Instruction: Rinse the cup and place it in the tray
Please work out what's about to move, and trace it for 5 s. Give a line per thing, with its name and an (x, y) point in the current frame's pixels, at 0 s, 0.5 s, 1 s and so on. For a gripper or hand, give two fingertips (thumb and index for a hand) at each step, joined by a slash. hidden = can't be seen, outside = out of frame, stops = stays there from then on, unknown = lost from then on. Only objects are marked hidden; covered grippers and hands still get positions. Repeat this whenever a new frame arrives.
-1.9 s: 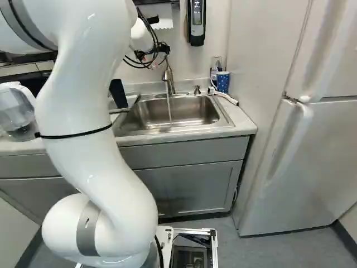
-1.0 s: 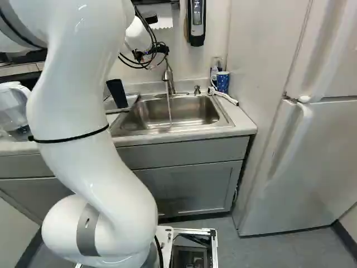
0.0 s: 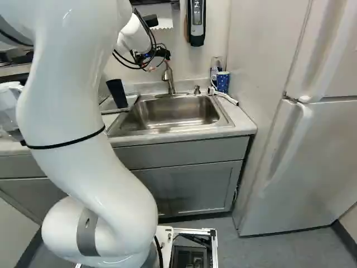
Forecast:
robot gripper: (144, 63)/(169, 60) (141, 61)/(166, 58) (136, 64)/(162, 59) (136, 72)/(162, 66) (136, 79)/(162, 74) (136, 83)/(163, 78) (140, 86)/(166, 81) (143, 89)/(170, 83) (148, 90)/(173, 84) stops

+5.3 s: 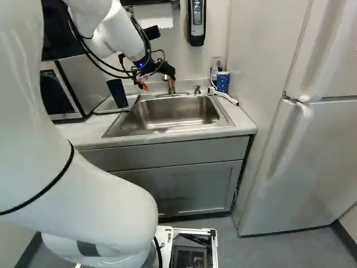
human hand on the left: outside outside outside outside outside outside (356, 116)/(351, 125) (344, 113)/(336, 121) (322, 108)/(313, 115) (313, 112)/(305, 120) (312, 122)/(305, 130)
human hand on the right: outside outside outside outside outside outside (356, 140)/(351, 144) (356, 132)/(337, 139) (344, 119)/(316, 131) (332, 119)/(309, 133) (328, 128)/(311, 143)

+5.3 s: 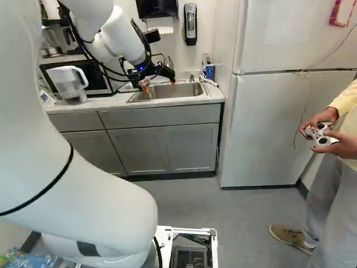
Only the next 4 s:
robot gripper: (148, 92)/(173, 85) (146, 96)/(173, 91) (144, 101)/(172, 97) (143, 107)/(171, 104) (143, 113)/(172, 112) (144, 120)/(174, 119) (145, 124)/(176, 123) (147, 128)/(177, 127) (147, 129)/(177, 128)
human hand on the left: (312, 128)/(306, 136) (309, 138)/(307, 145) (305, 132)/(307, 141) (303, 132)/(306, 140) (306, 133)/(309, 140) (306, 134)/(309, 141) stops
human hand on the right: (325, 133)/(311, 149) (325, 146)/(316, 159) outside outside outside outside outside outside outside

